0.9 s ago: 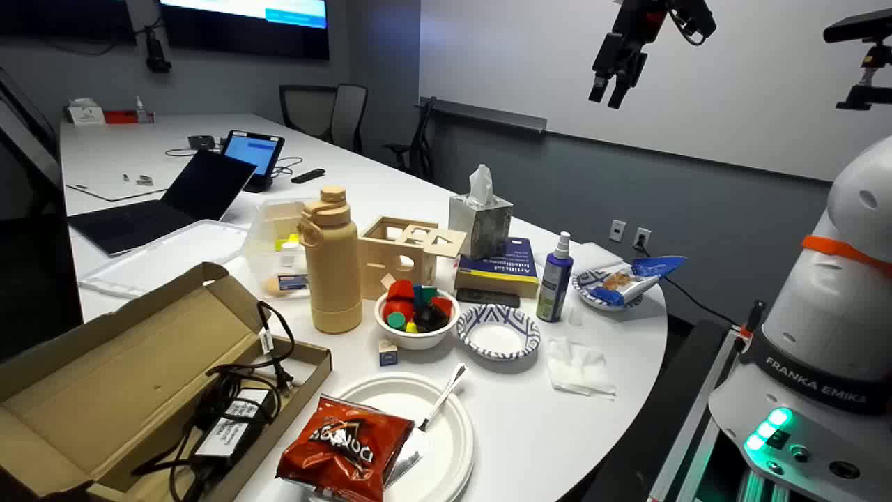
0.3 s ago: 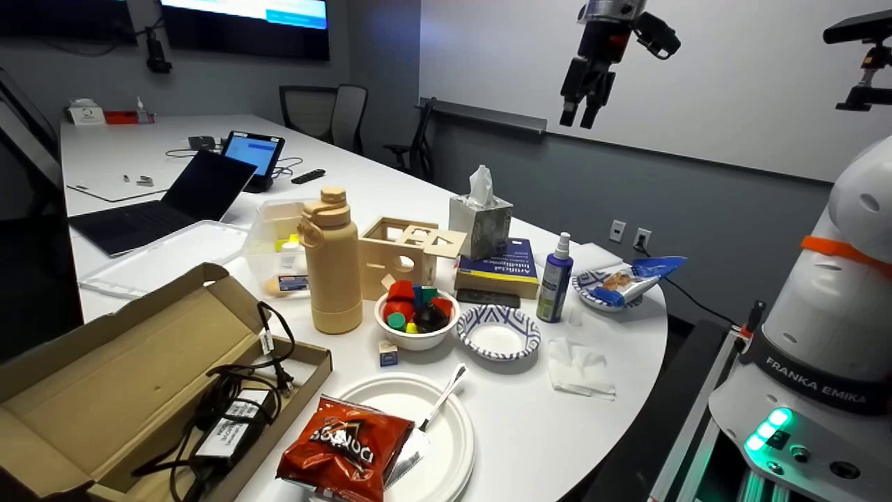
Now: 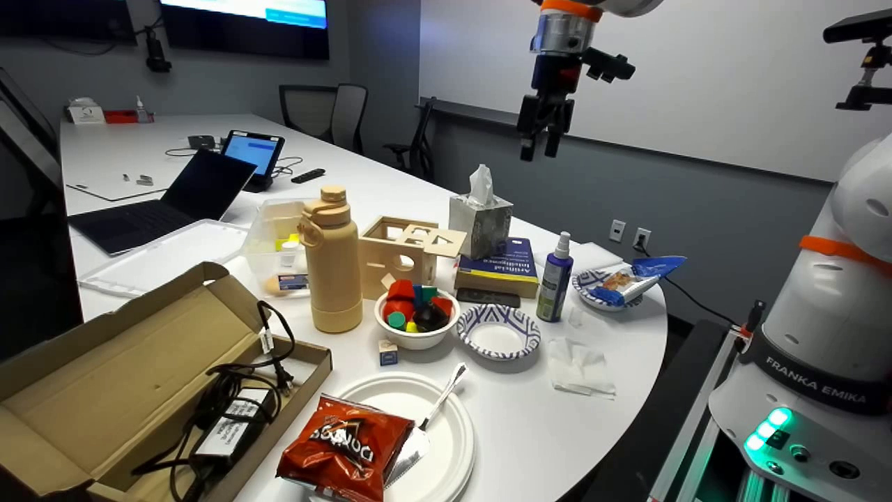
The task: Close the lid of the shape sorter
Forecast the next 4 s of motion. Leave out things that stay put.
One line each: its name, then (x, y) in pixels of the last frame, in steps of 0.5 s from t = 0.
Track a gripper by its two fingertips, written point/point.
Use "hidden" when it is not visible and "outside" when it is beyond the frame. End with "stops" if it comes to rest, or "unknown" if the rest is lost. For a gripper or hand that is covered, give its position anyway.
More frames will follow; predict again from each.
wooden shape sorter lid: (431, 238) (431, 238) (431, 238) (431, 238) (428, 238) (421, 238) (410, 235) (399, 233) (395, 232)
gripper: (550, 156)/(528, 161) (534, 198)/(510, 207) (521, 231)/(495, 240) (508, 246)/(482, 254) (495, 248)/(468, 256) (484, 248)/(458, 256) (470, 243)/(446, 252) (458, 242)/(434, 251) (448, 241)/(425, 250)

